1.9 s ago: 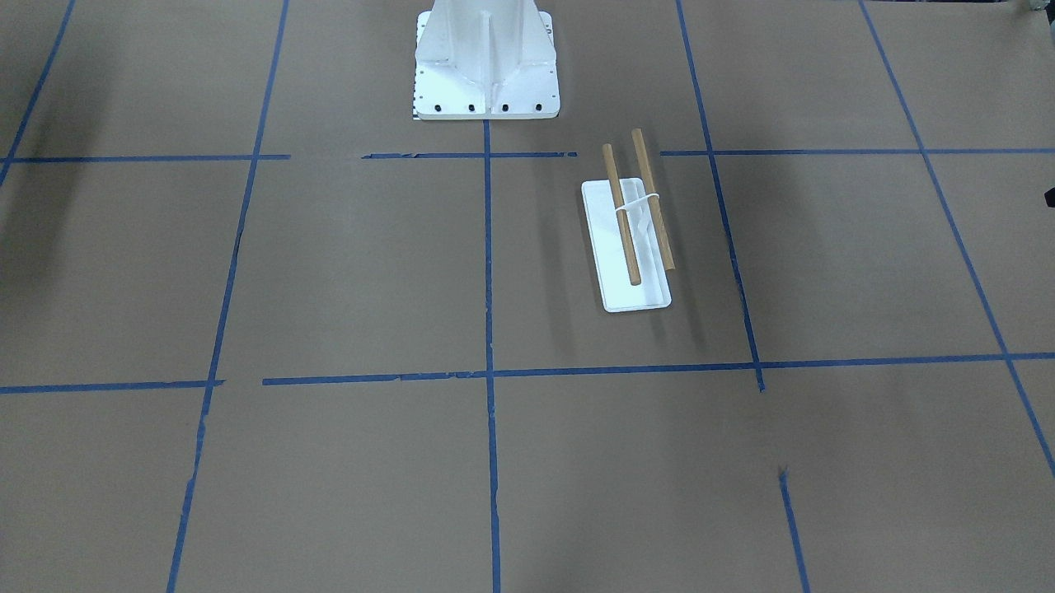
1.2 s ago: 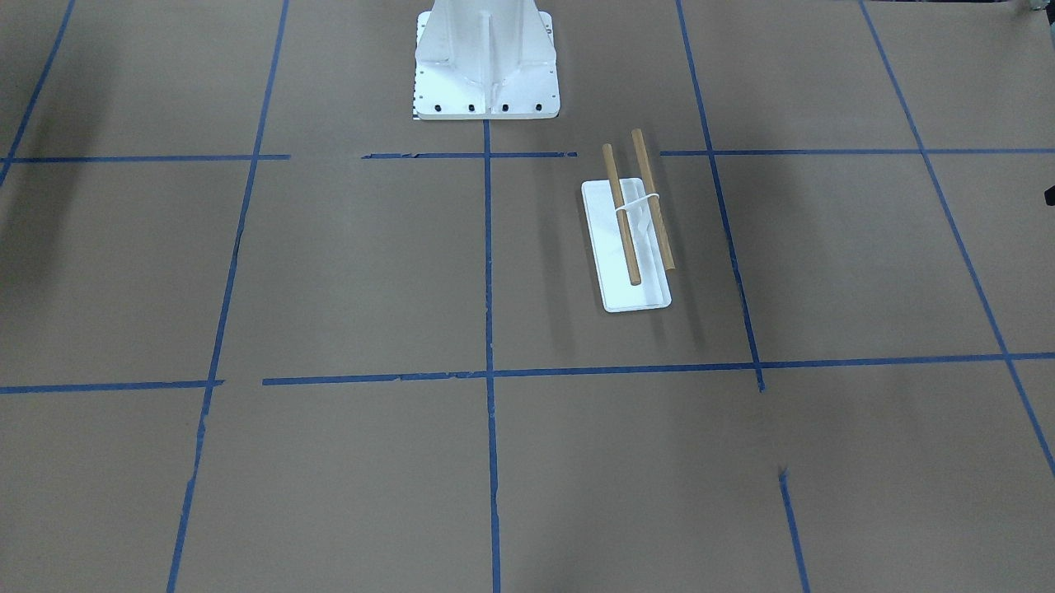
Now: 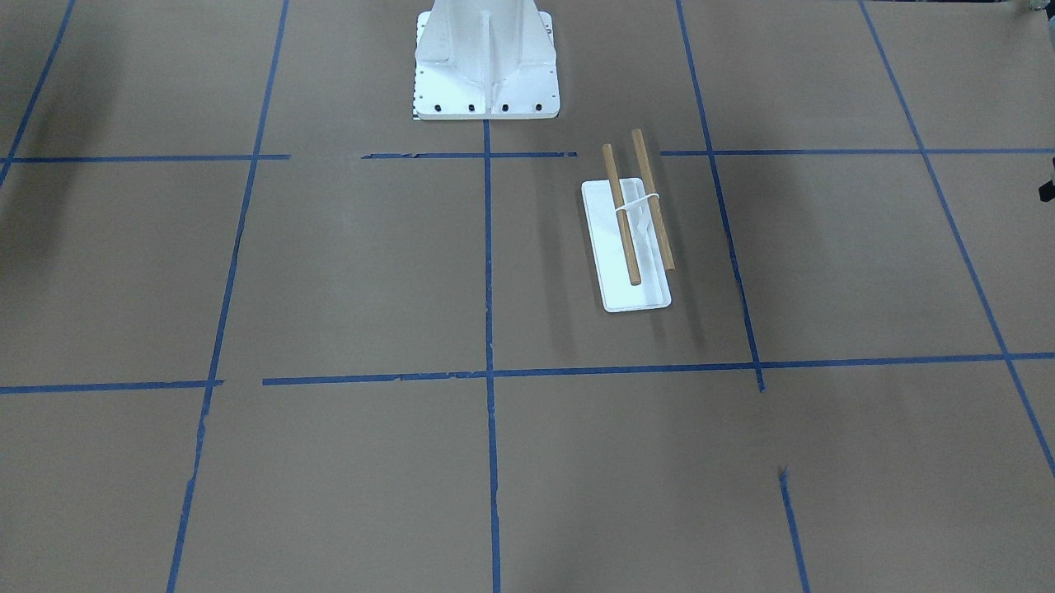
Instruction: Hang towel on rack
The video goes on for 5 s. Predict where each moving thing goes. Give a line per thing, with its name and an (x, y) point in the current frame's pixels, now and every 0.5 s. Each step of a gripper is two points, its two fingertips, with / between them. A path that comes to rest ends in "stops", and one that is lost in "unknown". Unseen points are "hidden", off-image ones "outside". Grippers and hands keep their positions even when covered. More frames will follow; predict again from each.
purple towel: hidden hidden hidden hidden hidden hidden hidden hidden (68, 186) (204, 173) (351, 158)
robot's left gripper: outside/(1043, 197) outside/(1042, 203) outside/(1042, 203) outside/(1042, 202) outside/(1043, 201) outside/(1043, 202) outside/(1035, 199) outside/(1028, 196) outside/(1002, 203) (946, 228)/(899, 202) (792, 218)/(743, 196)
robot's right gripper: outside outside outside outside outside outside outside outside outside (218, 94)/(217, 94) (378, 77)/(377, 77)

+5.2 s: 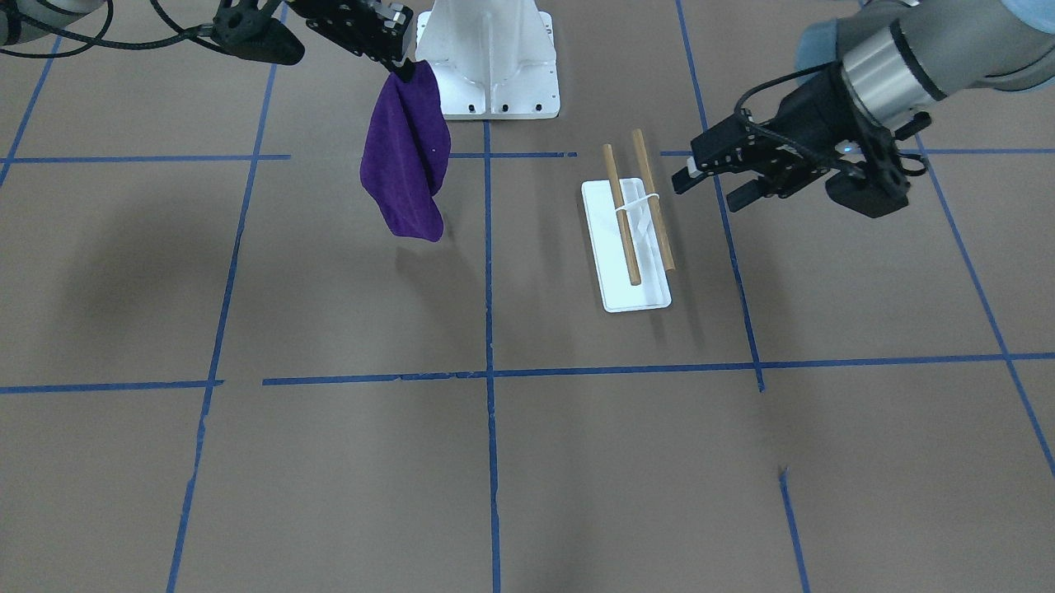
purple towel: (406, 153) (426, 165) (438, 166) (443, 173) (448, 180) (452, 186) (453, 186) (454, 186) (465, 189) (512, 204) (559, 219)
robot's left gripper: (729, 206)/(679, 187) (605, 169)/(556, 164) (550, 136)/(499, 141) (513, 122)/(463, 133) (497, 112)/(449, 122) (477, 106)/(435, 113) (463, 108)/(435, 113) (451, 110)/(446, 111) (449, 110)/(445, 110) (474, 120)/(471, 120) (555, 136)/(553, 136)
robot's right gripper: (408, 77)/(407, 77) (443, 79)/(442, 80) (447, 81)/(445, 82) (450, 93)/(449, 94) (452, 94)/(451, 95) (452, 93)/(451, 94) (451, 92)/(450, 93) (450, 91)/(449, 91) (454, 89)/(437, 99) (429, 53)/(366, 91) (321, 67)/(254, 96)

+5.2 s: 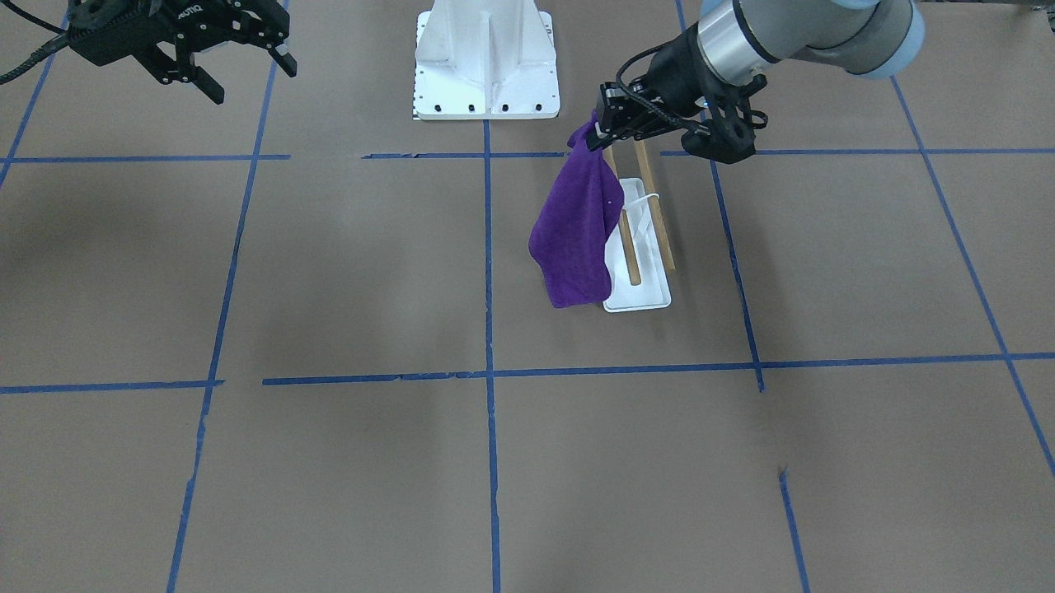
purple towel: (577, 224) (611, 229) (636, 232) (635, 233) (631, 235) stops
robot's left gripper: (591, 146)/(589, 146) (705, 185)/(703, 185) (733, 197)/(731, 197) (743, 207)/(733, 204) (781, 217)/(736, 203) (919, 268)/(864, 244) outside outside outside outside outside
robot's right gripper: (295, 74)/(228, 99) (279, 78)/(212, 101) (268, 78)/(201, 101) (250, 72)/(183, 94) (180, 77)/(114, 90) (35, 120)/outside outside outside outside outside outside

